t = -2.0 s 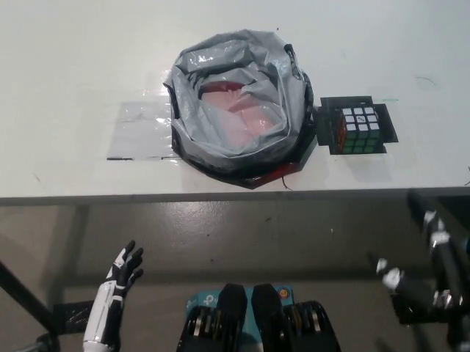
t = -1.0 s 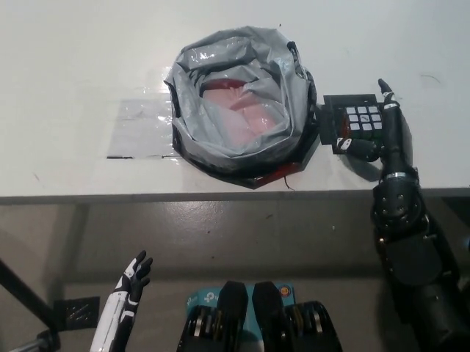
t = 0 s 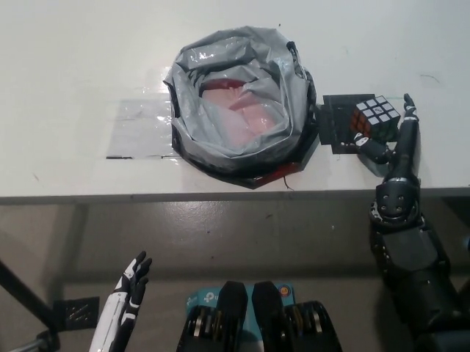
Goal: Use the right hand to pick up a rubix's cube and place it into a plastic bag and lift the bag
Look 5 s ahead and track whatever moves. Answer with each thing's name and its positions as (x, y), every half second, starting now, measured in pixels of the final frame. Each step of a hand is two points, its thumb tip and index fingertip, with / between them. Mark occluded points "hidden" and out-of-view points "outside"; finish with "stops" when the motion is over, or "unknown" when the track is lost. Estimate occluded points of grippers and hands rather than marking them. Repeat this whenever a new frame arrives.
Rubik's cube: (375, 120) (374, 120) (376, 118) (384, 112) (390, 110) (372, 80) (332, 25) (263, 37) (241, 75) (236, 87) (229, 88)
gray plastic bag: (242, 107) (240, 107) (238, 108) (238, 108) (238, 108) (239, 107) (240, 107) (241, 107) (248, 105) (253, 102) (254, 101)
left robot hand: (146, 279)/(145, 252) (145, 277)/(143, 251) (144, 276)/(143, 250) (143, 275)/(142, 248) (141, 273)/(140, 247) (141, 275)/(140, 248) (140, 275)/(139, 248) (140, 274)/(139, 247) (139, 272)/(138, 245) stops
right robot hand: (352, 131)/(406, 95) (351, 125)/(402, 91) (357, 117)/(399, 89) (372, 104)/(396, 91) (382, 101)/(400, 90) (376, 65)/(395, 60) (344, 19)/(363, 17) (268, 32)/(294, 25) (233, 70)/(262, 45) (218, 70)/(247, 19) (196, 25)/(235, 0)

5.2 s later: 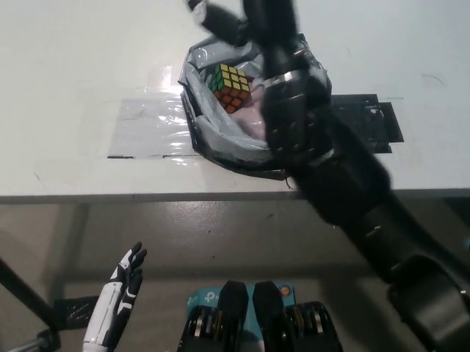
Rubik's cube: (230, 88) (227, 89) (227, 89) (227, 89) (228, 88) (230, 87) (233, 88) (235, 95) (246, 108) (257, 112) hidden
gray plastic bag: (255, 101) (252, 101) (252, 101) (252, 101) (255, 101) (259, 101) (265, 99) (262, 85) (265, 80) (272, 72) (268, 37)
left robot hand: (140, 269)/(140, 243) (141, 270)/(140, 244) (142, 273)/(142, 247) (144, 274)/(144, 248) (144, 274)/(144, 248) (145, 270)/(145, 244) (145, 264)/(145, 238) (151, 266)/(146, 236) (155, 268)/(148, 236) (159, 267)/(149, 239) (162, 270)/(150, 240)
right robot hand: (189, 0)/(235, 0) (284, 29)/(326, 1) (302, 80)/(333, 11) (294, 92)/(329, 22) (298, 102)/(333, 39) (310, 109)/(339, 66) (325, 102)/(345, 82) (331, 49)/(349, 33) (335, 13)/(354, 2) (338, 2)/(356, 0) outside

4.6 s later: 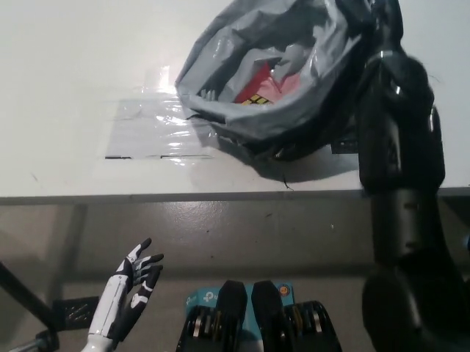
Rubik's cube: (258, 111) hidden hidden hidden hidden hidden (243, 99) (247, 100) (251, 101) stops
gray plastic bag: (273, 69) (267, 29) (238, 13) (218, 30) (211, 60) (212, 48) (246, 49) (267, 57) (284, 65) (291, 69) (290, 70)
left robot hand: (160, 266)/(150, 239) (162, 271)/(151, 241) (164, 271)/(157, 241) (167, 271)/(164, 241) (172, 270)/(173, 242) (176, 270)/(178, 244) (177, 271)/(179, 246) (174, 275)/(177, 249) (172, 279)/(175, 253) (169, 273)/(170, 244) (165, 238)/(163, 204)

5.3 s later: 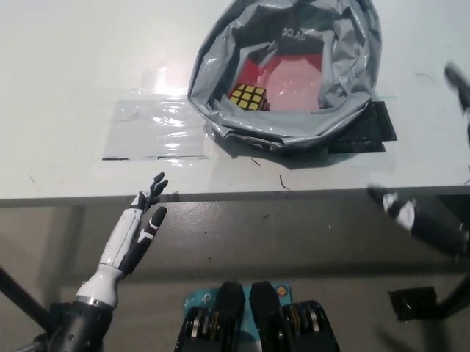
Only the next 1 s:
left robot hand: (164, 208)/(163, 173) (154, 211)/(156, 176) (145, 253)/(148, 217)
right robot hand: (369, 190)/(448, 67) (347, 249)/(402, 159) (342, 287)/(386, 213)

